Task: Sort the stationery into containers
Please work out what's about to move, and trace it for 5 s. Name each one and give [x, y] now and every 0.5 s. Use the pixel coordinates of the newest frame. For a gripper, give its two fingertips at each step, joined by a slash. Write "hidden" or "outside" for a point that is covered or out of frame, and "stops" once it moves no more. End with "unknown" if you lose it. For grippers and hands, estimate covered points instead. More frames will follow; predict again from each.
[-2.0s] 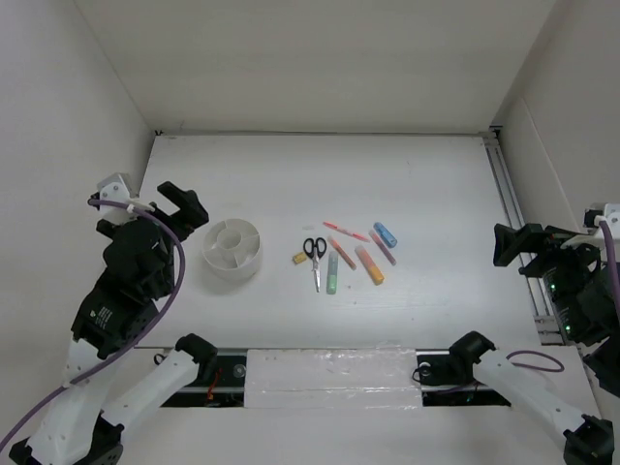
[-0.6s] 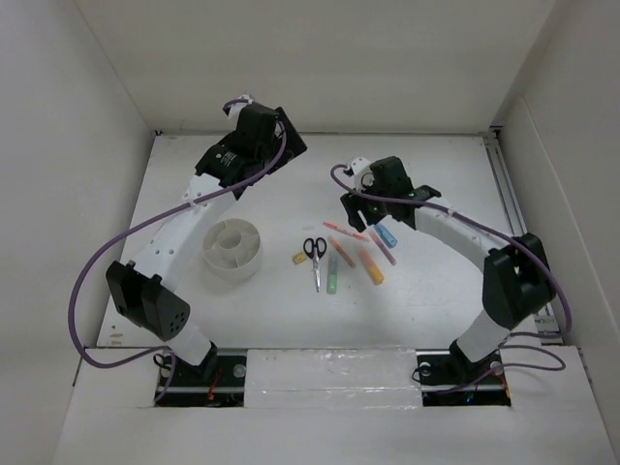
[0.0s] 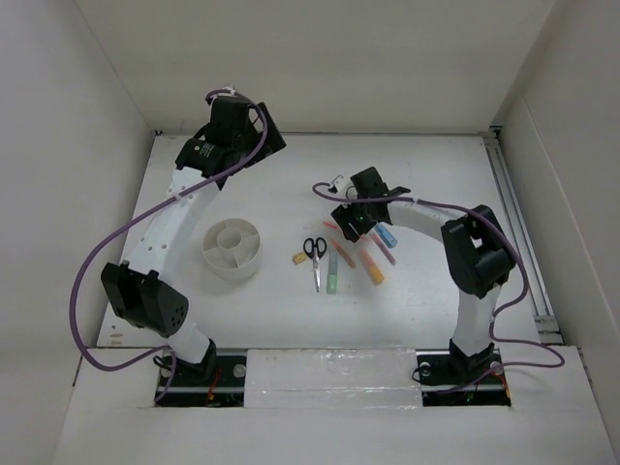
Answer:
thin neon pink highlighter pen: [346, 232] [346, 232] [346, 229] [359, 206] [388, 169] [406, 175] [409, 182] [406, 188] [402, 194] stops
robot's left gripper: [248, 158]/[281, 141] [246, 156]/[280, 141] [246, 155]/[280, 140] [252, 155]/[284, 136] [284, 186]/[307, 159] [302, 213]/[318, 183] [306, 230]/[318, 205] [306, 230]/[315, 211] [303, 233]/[312, 215] [305, 231]/[311, 217] [307, 228]/[311, 220]
robot's right gripper: [346, 237]/[359, 225] [347, 234]/[356, 225] [348, 231]/[348, 231] [359, 213]/[359, 213] [407, 154]/[407, 154] [414, 176]/[414, 176] [413, 190]/[413, 190] [407, 196]/[407, 196] stops

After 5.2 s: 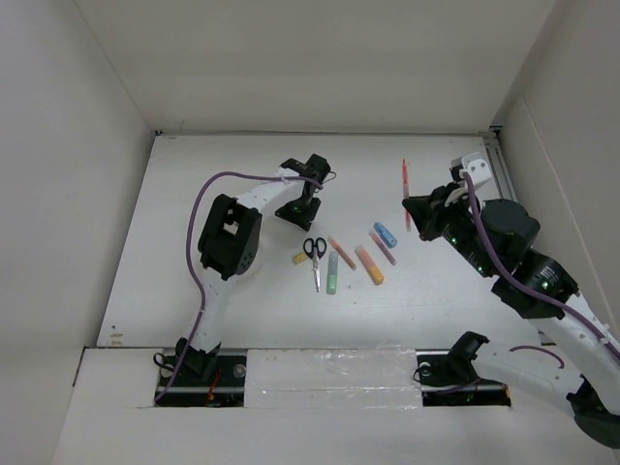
thin neon pink highlighter pen: [406, 195] [415, 195] [422, 196] [405, 201] [359, 215] [307, 234] [299, 239] [295, 244] [293, 241] [291, 237] [290, 235]
small clear pen cap: [308, 228] [308, 228] [308, 228] [309, 228] hidden [276, 174] [278, 185] [276, 187] stops
robot's left gripper: [307, 229]/[311, 220] [309, 229]/[313, 222] [308, 229]/[309, 227] [317, 218]/[318, 217] [276, 141]/[277, 140] [277, 173]/[278, 173] [279, 188]/[279, 189] [278, 188]/[279, 189] [279, 191]/[280, 191] stops
robot's right gripper: [407, 198]/[407, 197] [416, 197]/[416, 197] [421, 198]/[422, 198] [410, 198]/[410, 198] [355, 222]/[356, 221] [306, 237]/[306, 237] [298, 245]/[298, 245] [295, 248]/[295, 248] [294, 245]/[294, 245] [291, 242]/[291, 242] [290, 240]/[290, 239]

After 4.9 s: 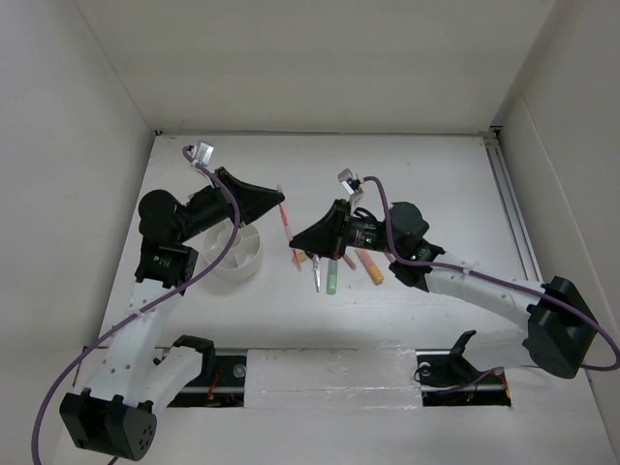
thin neon pink highlighter pen: [290, 235] [289, 235] [288, 234] [287, 233] [285, 230] [283, 228] [283, 228] [281, 224] [279, 221] [278, 220] [274, 219]
small clear pen cap: [280, 191] [277, 189] [274, 187] [271, 185] [271, 185] [270, 187] [270, 190] [271, 187] stops
robot's right gripper: [290, 240]/[290, 240] [290, 239]/[290, 239] [291, 236]/[291, 236] [288, 237]/[288, 237] [286, 233]/[286, 233] [281, 229]/[281, 229] [283, 229]/[283, 229] [284, 226]/[284, 226] [280, 220]/[280, 220] stops

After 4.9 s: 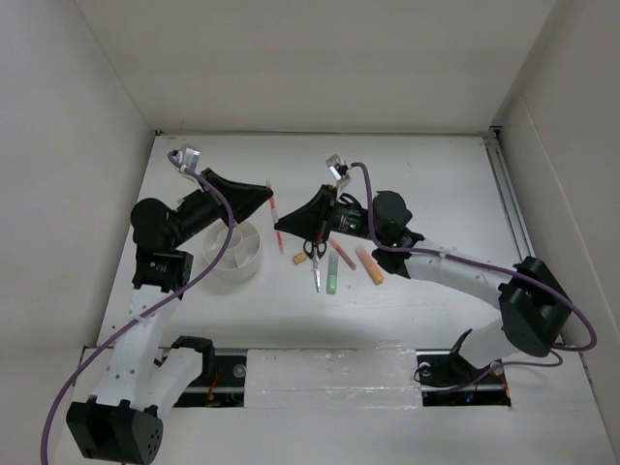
thin neon pink highlighter pen: [275, 220] [271, 216] [270, 207] [263, 203] [244, 202] [230, 201] [224, 208] [222, 216] [225, 220] [221, 235] [227, 231]
small clear pen cap: [268, 186] [265, 183] [265, 174] [259, 171] [238, 175] [223, 178] [215, 185] [212, 193] [215, 200] [211, 222] [221, 216]
robot's left gripper: [271, 190]/[272, 191] [268, 188]/[268, 188] [268, 191]/[271, 194] [247, 165]/[265, 176] [157, 213]/[181, 181] [147, 239]/[172, 206] [152, 236]/[178, 205] [154, 235]/[181, 204] stops
robot's right gripper: [276, 220]/[276, 220] [272, 217]/[272, 217] [270, 217]/[270, 217] [266, 209]/[266, 209] [238, 200]/[238, 199] [230, 202]/[230, 202] [226, 220]/[226, 219] [224, 221]/[224, 221] [230, 231]/[230, 231] [230, 239]/[231, 225] [240, 244]/[244, 223]

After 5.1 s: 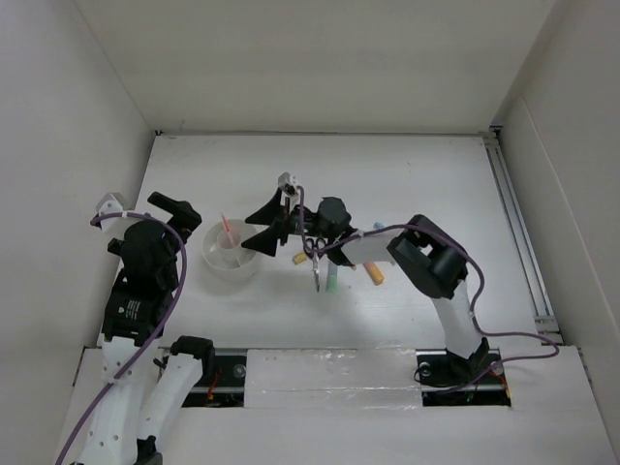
dusty orange marker: [342, 253] [342, 253] [342, 253] [342, 253] [343, 253] [335, 240] [287, 183] [239, 196] [228, 206] [222, 211] [223, 218]
robot's left gripper: [158, 231]/[186, 203] [158, 231]/[186, 203] [163, 230]/[192, 203] [164, 230]/[193, 203] [164, 230]/[194, 203] [164, 230]/[194, 203] [153, 235]/[179, 205] [145, 239]/[169, 206] [147, 238]/[172, 206] [144, 244]/[167, 210] [144, 243]/[167, 210]
robot's right gripper: [241, 242]/[245, 220] [294, 206]/[314, 194] [326, 244]/[343, 236] [329, 245]/[341, 239] [332, 244]/[339, 240] [333, 233]/[334, 232] [271, 156]/[273, 155] [231, 199]/[231, 197] [221, 196]/[221, 194] [216, 200]/[216, 199] [216, 208]/[216, 207]

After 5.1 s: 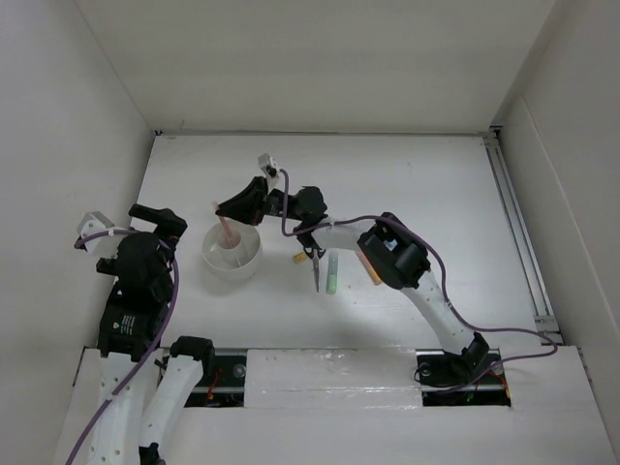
dusty orange marker: [223, 220] [226, 226] [227, 233] stops
robot's left gripper: [144, 243]/[167, 210] [145, 243]/[168, 209] [146, 241]/[169, 208] [146, 241]/[171, 208] [153, 238]/[180, 207] [159, 232]/[187, 204] stops
robot's right gripper: [216, 210]/[216, 209] [220, 219]/[220, 218] [227, 239]/[228, 224] [268, 205]/[274, 179] [349, 214]/[369, 211] [367, 232]/[380, 230] [368, 239]/[382, 236] [369, 241]/[382, 239] [368, 237]/[376, 235] [367, 239]/[376, 236] [370, 243]/[379, 241]

